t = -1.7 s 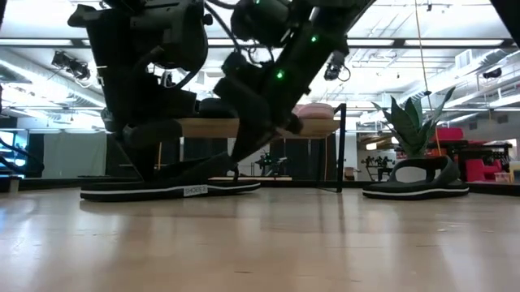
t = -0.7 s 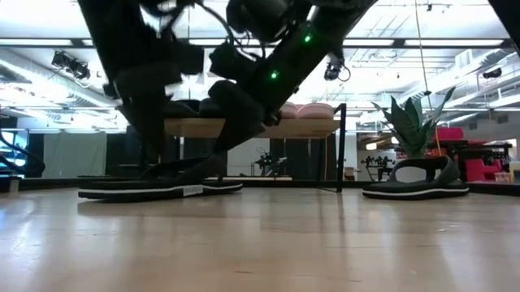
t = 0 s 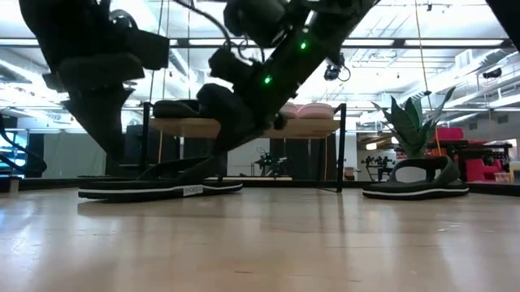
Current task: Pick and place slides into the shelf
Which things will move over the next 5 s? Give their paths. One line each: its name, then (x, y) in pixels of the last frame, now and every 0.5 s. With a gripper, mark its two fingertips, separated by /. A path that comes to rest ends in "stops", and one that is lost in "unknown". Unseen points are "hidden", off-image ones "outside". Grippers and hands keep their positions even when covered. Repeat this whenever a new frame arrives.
black flip-flop with white stripe: (162, 182) (165, 182) (167, 182) (181, 181) (197, 179) stops
robot's left gripper: (118, 156)/(118, 157) (115, 166)/(115, 167) (130, 189)/(130, 189) (149, 191)/(149, 191) (172, 187)/(173, 187) (174, 184)/(174, 184) (189, 113)/(190, 112) (193, 84)/(193, 84) stops
robot's right gripper: (213, 152)/(213, 152) (213, 163)/(213, 163) (207, 160)/(207, 160) (229, 49)/(229, 49) outside (353, 33)/(353, 33) (405, 108)/(407, 107) (419, 126)/(426, 119) (421, 161)/(426, 152) (424, 164)/(429, 156) (447, 174)/(451, 164)

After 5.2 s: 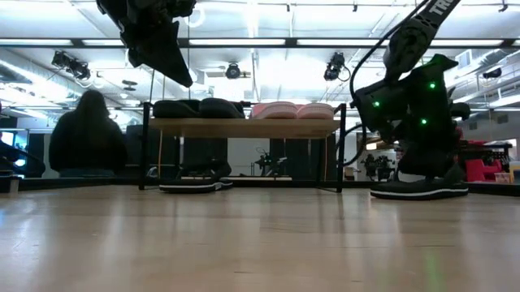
black flip-flop with white stripe: (419, 182) (394, 107) (368, 32) (318, 39) (267, 45) (270, 41) (272, 36) (272, 32) (269, 30) stops
robot's left gripper: (190, 85)/(190, 84) (190, 83)/(190, 83) outside outside outside outside outside outside outside outside outside
robot's right gripper: (444, 176)/(447, 169) (440, 176)/(440, 176) (351, 65)/(352, 65) (265, 56)/(266, 57) (257, 68)/(257, 69) (256, 69)/(256, 69) (249, 58)/(249, 59) (243, 49)/(244, 49) (237, 39)/(237, 40) stops

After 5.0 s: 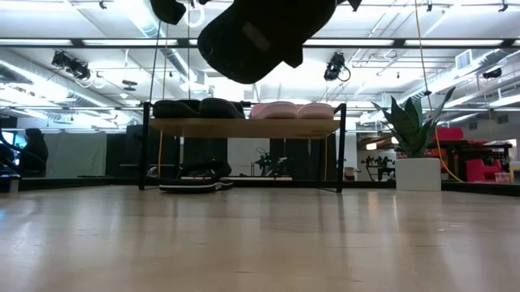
black flip-flop with white stripe: (268, 26) (267, 22) (261, 20) (241, 25) (238, 28) (236, 32) (241, 46) (268, 69) (284, 109) (286, 141) (283, 155)
robot's left gripper: outside outside/(287, 0) outside outside outside outside outside outside outside outside outside
robot's right gripper: (236, 35)/(236, 36) (233, 30)/(233, 30) (232, 18)/(232, 21) outside outside outside outside (348, 5)/(348, 6) (325, 55)/(326, 52) (320, 116)/(320, 111) (297, 145)/(299, 141)

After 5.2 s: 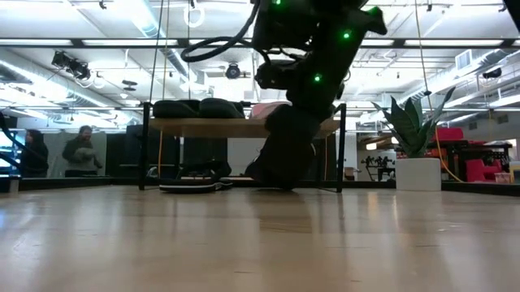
black flip-flop with white stripe: (281, 159) (275, 165) (261, 166) (255, 173) (255, 178) stops
robot's right gripper: (290, 149)/(293, 144) (274, 163)/(282, 156) (249, 158)/(258, 155) (256, 157)/(262, 153) (251, 139)/(259, 136) (253, 155)/(253, 155) (254, 166)/(254, 166) (255, 190)/(255, 190) (259, 186)/(259, 186) (255, 173)/(255, 173) (305, 1)/(305, 2)

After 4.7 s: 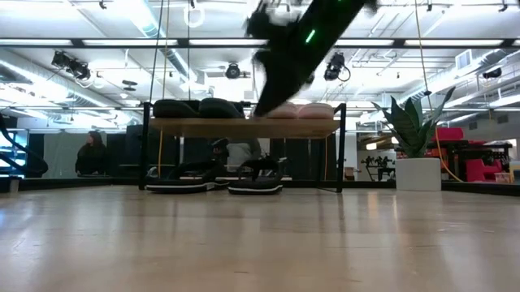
robot's left gripper: outside outside outside outside outside outside outside (131, 3)/outside (132, 11)/(129, 7) (136, 25)/(134, 22) (142, 69)/(141, 66)
robot's right gripper: (253, 120)/(254, 120) outside outside outside outside outside (436, 11)/(434, 13) (427, 33)/(426, 35) (418, 53)/(417, 54) stops

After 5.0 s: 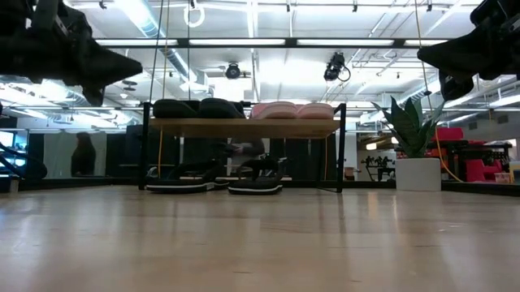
robot's left gripper: (142, 69)/(141, 66) (140, 85)/(139, 83) stops

